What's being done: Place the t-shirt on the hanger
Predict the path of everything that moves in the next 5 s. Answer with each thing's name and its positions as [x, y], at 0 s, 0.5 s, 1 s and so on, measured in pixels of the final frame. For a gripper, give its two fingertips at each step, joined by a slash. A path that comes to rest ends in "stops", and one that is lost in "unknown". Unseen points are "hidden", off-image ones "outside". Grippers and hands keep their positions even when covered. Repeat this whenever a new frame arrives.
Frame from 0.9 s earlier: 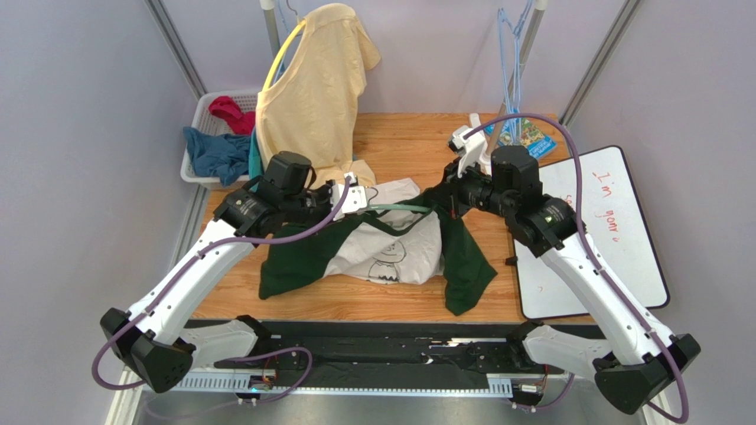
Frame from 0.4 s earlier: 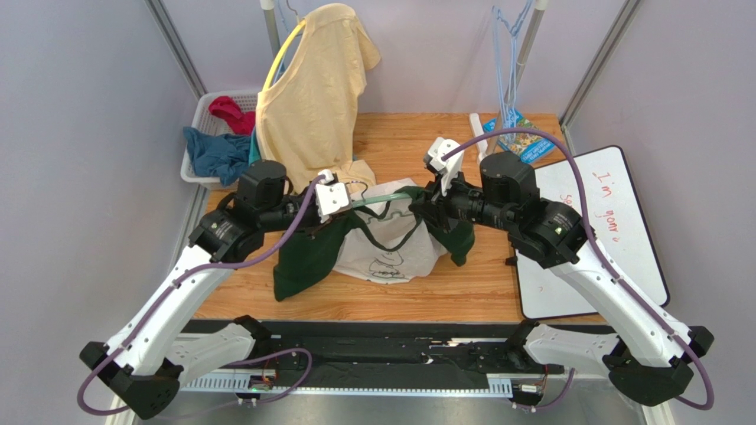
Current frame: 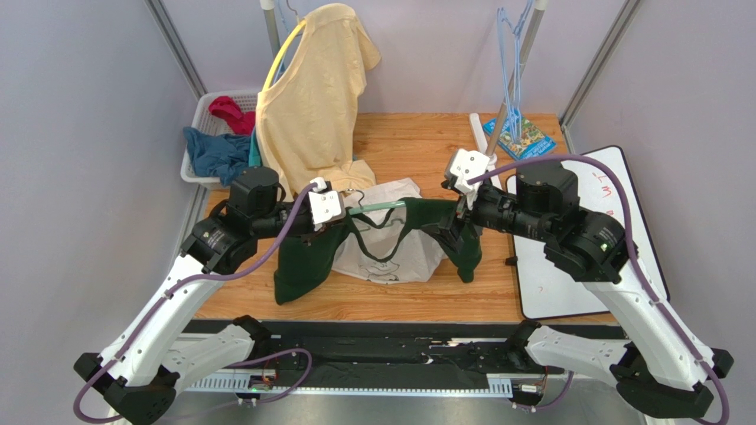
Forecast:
green and white t-shirt: [374, 237] [376, 238] [378, 242] [394, 242] [389, 242] [381, 242] [373, 234] [370, 232] [377, 238] [388, 244] [404, 240]
mint green hanger: [369, 210] [371, 217] [376, 218] [391, 211] [386, 210] [372, 194] [366, 185] [366, 186] [378, 202] [390, 223] [409, 202]
robot's left gripper: [348, 218]/[349, 220] [351, 222]/[351, 225] [352, 224]/[352, 226] [310, 208]/[318, 243] [348, 205]/[349, 230] [329, 199]/[329, 202] [325, 198]/[326, 200] [324, 202]/[324, 204] [342, 211]/[342, 213] [357, 221]/[356, 224] [351, 178]/[355, 218]
robot's right gripper: [422, 226]/[441, 185] [424, 244]/[431, 206] [410, 228]/[411, 225] [429, 223]/[430, 219] [425, 226]/[425, 222] [450, 245]/[466, 205] [455, 235]/[469, 217] [489, 190]/[490, 189] [451, 213]/[464, 176] [427, 259]/[426, 242] [437, 251]/[438, 249]

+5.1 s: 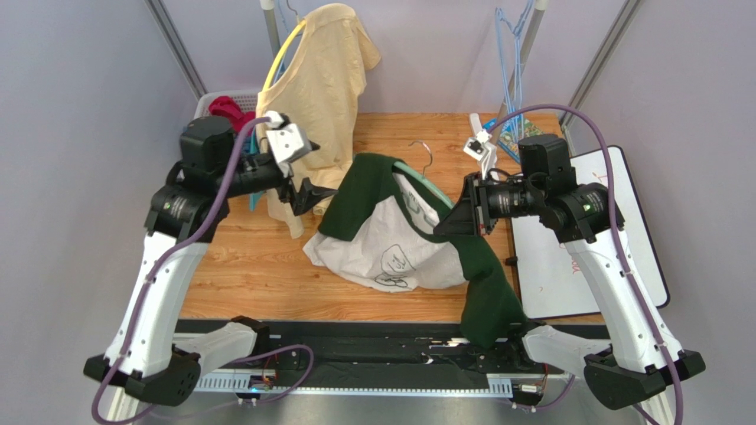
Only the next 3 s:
green and white t-shirt: [410, 237] [399, 152] [383, 133] [381, 123] [377, 122] [372, 132] [371, 130]
mint green hanger: [417, 183] [413, 57] [396, 36] [387, 31] [364, 36] [360, 45] [359, 43]
robot's left gripper: [324, 151]/[339, 191] [275, 125]/[310, 158] [274, 142]/[308, 173] [275, 149]/[308, 179] [272, 155]/[306, 184] [281, 163]/[313, 185] [236, 147]/[270, 150]
robot's right gripper: [436, 231]/[437, 230] [416, 104]/[418, 104] [390, 70]/[392, 71] [377, 55]/[380, 56] [351, 64]/[354, 64] [351, 58]/[377, 57] [452, 111]/[491, 96]

